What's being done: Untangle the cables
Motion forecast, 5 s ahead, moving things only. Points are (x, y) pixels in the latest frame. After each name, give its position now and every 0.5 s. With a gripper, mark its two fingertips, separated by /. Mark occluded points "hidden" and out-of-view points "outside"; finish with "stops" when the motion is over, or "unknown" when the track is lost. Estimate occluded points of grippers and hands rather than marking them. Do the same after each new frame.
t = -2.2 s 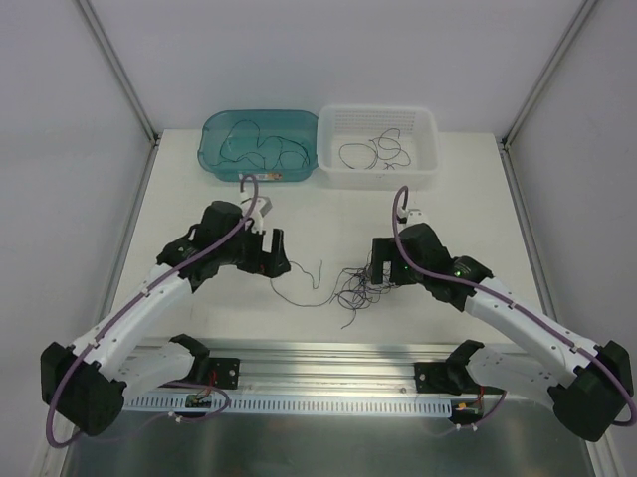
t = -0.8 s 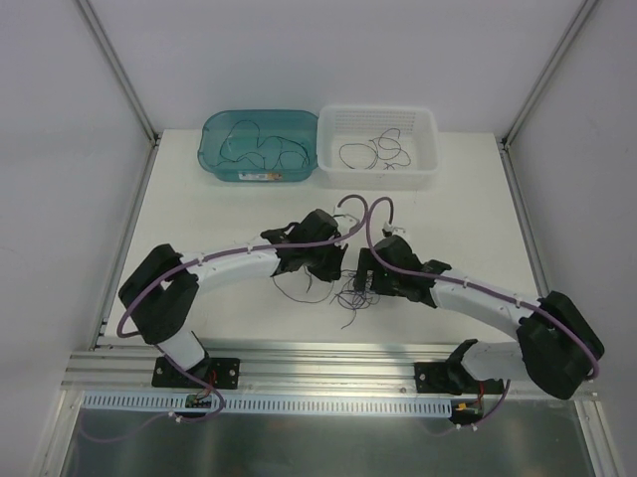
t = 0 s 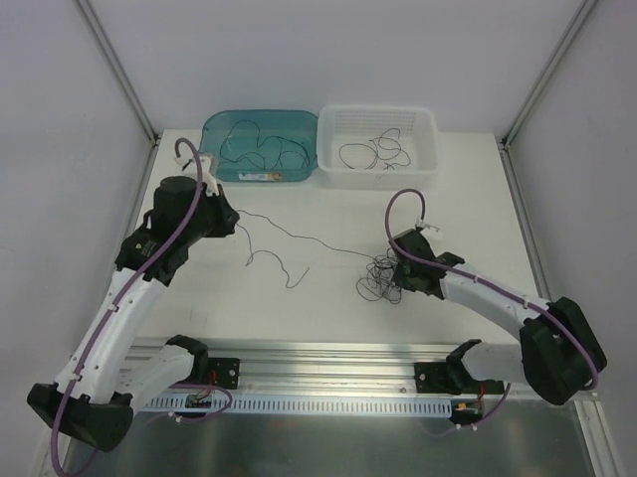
thin black cable: (289, 248) (184, 258) (238, 252) (274, 260) (297, 265) (297, 265) (300, 268) (307, 251) (321, 187) (353, 118) (367, 152)
thin black cable: (385, 277) (414, 279) stops
thin black cable: (382, 279) (411, 281) stops
thin black cable: (380, 277) (409, 278) stops
thin black cable: (378, 277) (405, 275) stops
robot's left gripper: (238, 215)/(239, 215) (190, 219)/(191, 219) (250, 211)/(251, 210) (273, 236)/(280, 234) (225, 235)/(259, 229) (176, 252)/(214, 242) stops
robot's right gripper: (399, 279)/(399, 279) (427, 274)/(427, 274) (392, 267)/(420, 270) (373, 270)/(404, 266) (331, 276)/(363, 264) (291, 277)/(319, 267) (297, 282)/(309, 278) (313, 273)/(313, 273) (354, 147)/(354, 147) (384, 70)/(384, 70) (381, 136)/(407, 127)

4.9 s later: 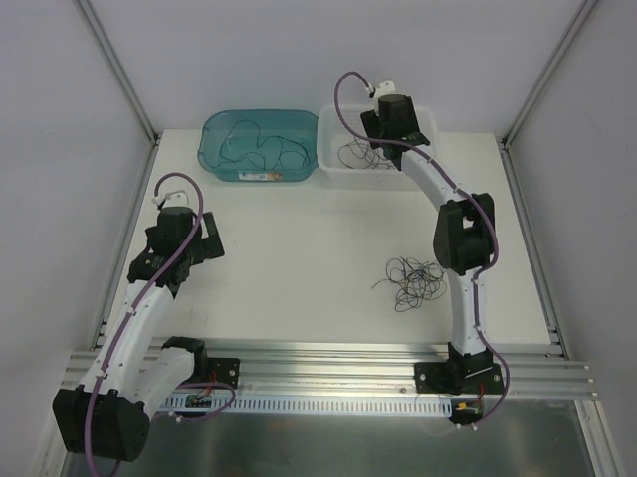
thin black cable: (418, 281) (418, 281) (418, 281) (416, 282) (401, 285) (376, 291) (375, 291) (375, 291) (389, 282) (417, 262) (438, 288)
thin black cable: (413, 284) (413, 284) (413, 284) (411, 285) (397, 288) (372, 294) (371, 294) (371, 294) (365, 284) (348, 261) (344, 273)
thin black cable: (410, 281) (410, 281) (410, 281) (409, 282) (394, 285) (368, 289) (367, 289) (368, 289) (353, 281) (315, 266) (297, 260)
thin black cable: (405, 277) (405, 277) (405, 277) (404, 277) (389, 280) (361, 284) (360, 284) (361, 283) (339, 276) (287, 262) (269, 271)
robot's left gripper: (178, 253)/(215, 244) (196, 251)/(231, 245) (214, 251)/(247, 248) (246, 261)/(277, 264) (287, 273)/(318, 274) (331, 268)/(357, 267) (344, 279)/(364, 278) (353, 276)/(355, 275) (317, 261)/(318, 261) (254, 256)/(254, 256) (256, 273)/(257, 272)
robot's right gripper: (381, 134)/(407, 125) (412, 176)/(444, 176) (419, 270)/(441, 274) (410, 276)/(424, 280) (387, 278)/(387, 278) (369, 278)/(369, 278) (370, 280)/(370, 280) (369, 280)/(369, 280) (398, 273)/(398, 273) (430, 264)/(430, 264) (418, 265)/(419, 265)

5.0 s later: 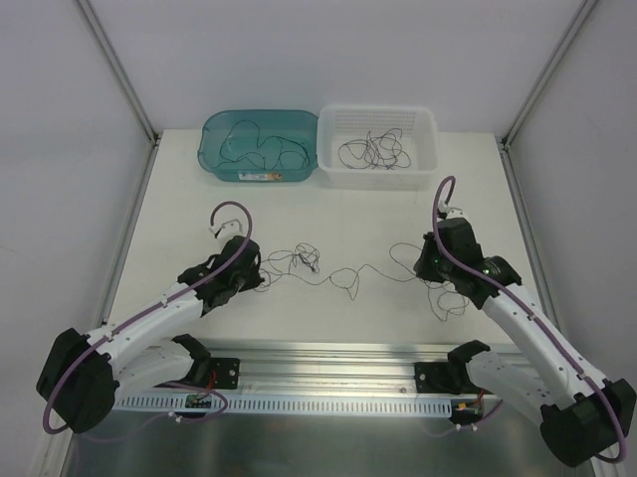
thin black cable: (439, 291) (395, 299) (388, 301) (390, 301) (396, 296) (379, 254) (352, 260) (350, 264) (314, 231) (275, 195) (286, 161)
thin black cable: (344, 275) (340, 293) (334, 295) (330, 294) stops
thin black cable: (297, 260) (307, 271) (304, 274) (300, 276) (294, 278) stops
thin black cable: (269, 272) (271, 276) (266, 279) (261, 281) (256, 284) stops
robot's left gripper: (257, 274)/(258, 274) (258, 274)/(259, 274) (244, 272)/(245, 272) (239, 274)/(240, 273) (241, 267)/(260, 263) (275, 262)/(303, 260) (324, 268)/(343, 269) (332, 262)/(332, 263) (304, 234)/(305, 234) (272, 191)/(273, 191) (247, 140)/(248, 140)
robot's right gripper: (416, 267)/(416, 267) (373, 278)/(397, 276) (397, 300)/(416, 302) (391, 300)/(408, 304) (409, 295)/(409, 295) (393, 254)/(393, 254) (361, 261)/(361, 261) (369, 262)/(369, 262) (374, 256)/(374, 256) (412, 262)/(417, 262) (399, 264)/(430, 262)

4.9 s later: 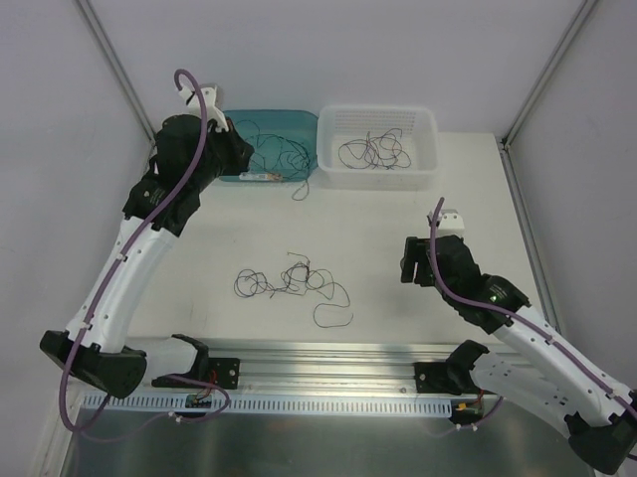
thin black cable: (289, 164) (267, 141) (262, 152) stops
thin black cable: (327, 294) (327, 294) (327, 294) (327, 294) (327, 294) (327, 294) (327, 293) (368, 239) (443, 231) (381, 245) (346, 266)
thin black cable: (294, 278) (294, 278) (294, 278) (294, 278) (294, 278) (294, 278) (295, 276) (296, 261) (292, 267) stops
thin black cable: (256, 284) (256, 284) (256, 284) (256, 284) (256, 284) (256, 284) (265, 284) stops
robot's left gripper: (252, 147)/(253, 147) (244, 115)/(245, 115) (234, 117)/(260, 113) (222, 171)/(254, 160) (247, 267)/(275, 262) (247, 282)/(273, 277) (263, 287)/(266, 286) (259, 286)/(260, 286) (257, 287)/(258, 287) (260, 269)/(288, 265) (302, 260)/(324, 270)
robot's right gripper: (403, 262)/(430, 261) (385, 275)/(418, 269) (379, 279)/(411, 272) (362, 286)/(392, 277) (339, 292)/(359, 287) (325, 294)/(339, 290) (333, 282)/(333, 282) (404, 226)/(404, 226) (443, 222)/(443, 222) (399, 236)/(399, 236) (361, 249)/(361, 249)

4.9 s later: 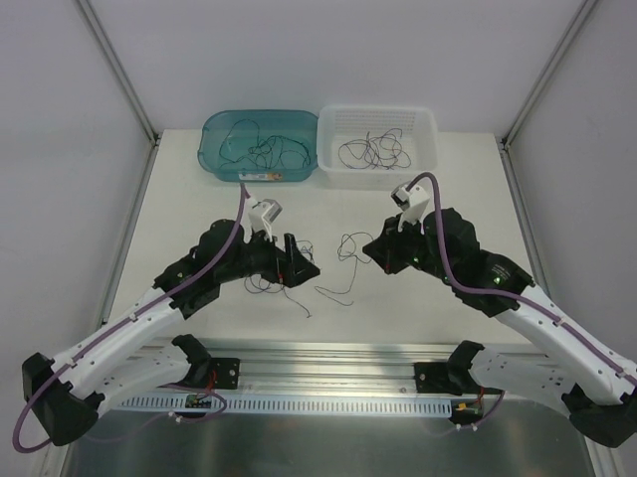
thin black cable: (345, 264) (348, 274) (344, 259) (344, 200) (282, 107) (266, 149) stops
thin black cable: (292, 267) (292, 267) (292, 267) (292, 267) (292, 267) (292, 267) (292, 267) (292, 268) (296, 267) (309, 265) (323, 258)
thin black cable: (266, 279) (266, 279) (266, 279) (266, 279) (266, 279) (266, 279) (266, 279) (266, 279) (273, 276) (289, 267) (310, 258)
robot's left gripper: (297, 260)/(319, 269) (324, 254)/(342, 263) (337, 247)/(337, 247) (332, 188)/(333, 188) (270, 106)/(271, 106) (234, 121)/(265, 116) (236, 197)/(266, 189) (250, 267)/(277, 261) (251, 278)/(277, 271) (252, 275)/(277, 268) (269, 277)/(291, 273)
robot's right gripper: (364, 247)/(364, 247) (350, 258)/(350, 258) (351, 263)/(354, 261) (369, 272)/(398, 254) (380, 286)/(411, 270) (372, 290)/(403, 274) (348, 290)/(378, 275) (315, 279)/(330, 272) (294, 271)/(299, 268) (313, 252)/(313, 252) (335, 242)/(335, 242)

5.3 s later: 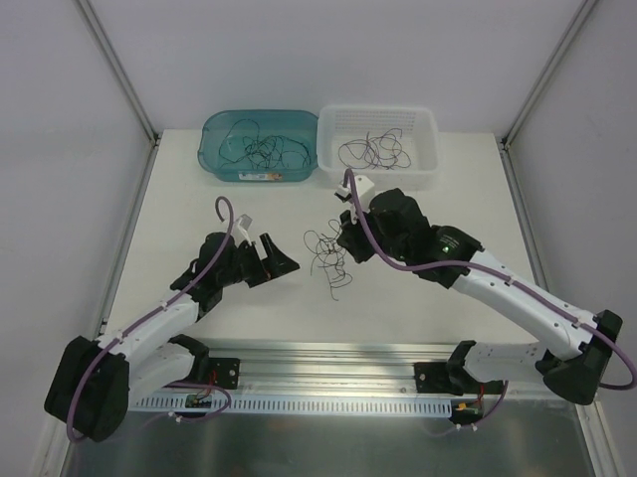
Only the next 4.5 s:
thin black cable: (331, 253) (333, 262) (333, 266) (362, 259) (418, 247) (425, 240) (372, 240) (333, 256) stops
thin black cable: (322, 253) (325, 262) (326, 266) (301, 255) (254, 259) (246, 269) (265, 267) stops
robot's left gripper: (278, 272)/(298, 264) (305, 268)/(323, 261) (326, 259)/(327, 258) (278, 243)/(279, 242) (212, 251)/(213, 251) (219, 263)/(221, 260) (246, 265)/(269, 256) (287, 242)/(309, 254) (312, 251)/(330, 266) (321, 254)/(322, 255)
robot's right gripper: (339, 240)/(339, 240) (338, 250)/(338, 250) (339, 252)/(339, 252) (394, 247)/(394, 247) (441, 240)/(441, 240) (465, 232)/(465, 232) (390, 232)/(390, 232) (347, 244)/(347, 244) (338, 249)/(338, 249) (342, 252)/(342, 252)

